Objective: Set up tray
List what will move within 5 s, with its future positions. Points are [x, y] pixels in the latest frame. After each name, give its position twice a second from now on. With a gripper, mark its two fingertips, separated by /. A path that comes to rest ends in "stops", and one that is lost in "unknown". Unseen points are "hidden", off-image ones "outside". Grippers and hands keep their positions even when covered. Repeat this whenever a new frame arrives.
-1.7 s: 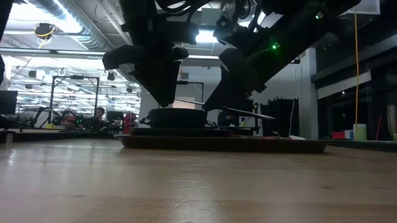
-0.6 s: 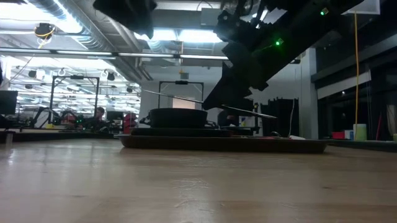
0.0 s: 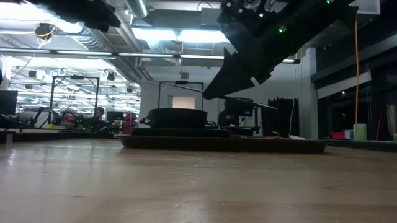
knife with dark handle: [218, 95] [249, 74] [271, 62] [280, 60] [284, 60] [279, 70] [279, 80] [284, 104] [277, 124] [276, 128] [274, 133]
robot's left gripper: [120, 26]/[114, 23] [105, 20]/[102, 19] [104, 25]/[101, 23] [104, 25]/[101, 24] [109, 29]/[106, 28] [109, 30]/[106, 29] [109, 29]/[106, 28] [109, 26]/[107, 25] stops
robot's right gripper: [204, 95]/[206, 96] [217, 64]/[219, 65] [245, 52]/[247, 53] [260, 56]/[262, 57] [273, 60]/[276, 60] [271, 74]/[273, 75] [270, 82]/[273, 83] [276, 111]/[279, 111] [269, 128]/[272, 129] [271, 131]/[274, 131] [268, 137]/[271, 137]

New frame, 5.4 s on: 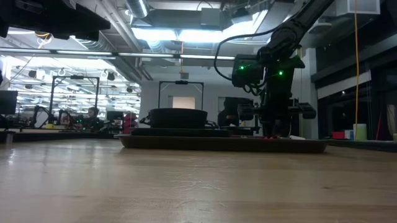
robot's left gripper: [109, 26]/[107, 25] [109, 26]/[107, 25] [109, 26]/[107, 25] [109, 27]/[107, 25] [109, 18]/[108, 18] [88, 0]/[87, 0] [78, 6]/[78, 6] [85, 28]/[85, 28] [98, 38]/[98, 38] [107, 45]/[106, 45] [109, 48]/[109, 47]
robot's right gripper: [269, 139]/[272, 139] [268, 139]/[275, 139] [273, 140]/[279, 139] [265, 116]/[270, 116] [244, 79]/[244, 79] [222, 80]/[222, 80] [199, 95]/[199, 95] [192, 85]/[193, 85] [200, 68]/[201, 68] [259, 44]/[259, 44] [296, 44]/[296, 44]

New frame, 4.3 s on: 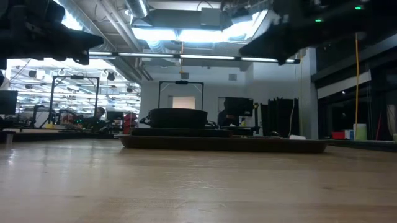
robot's left gripper: [103, 41]/[103, 41] [109, 48]/[109, 47] stops
robot's right gripper: [237, 52]/[237, 53] [285, 43]/[285, 44] [309, 42]/[309, 43] [326, 25]/[326, 25] [324, 34]/[324, 34] [324, 39]/[323, 40] [324, 39]/[323, 40] [324, 42]/[323, 43] [325, 47]/[325, 48] stops

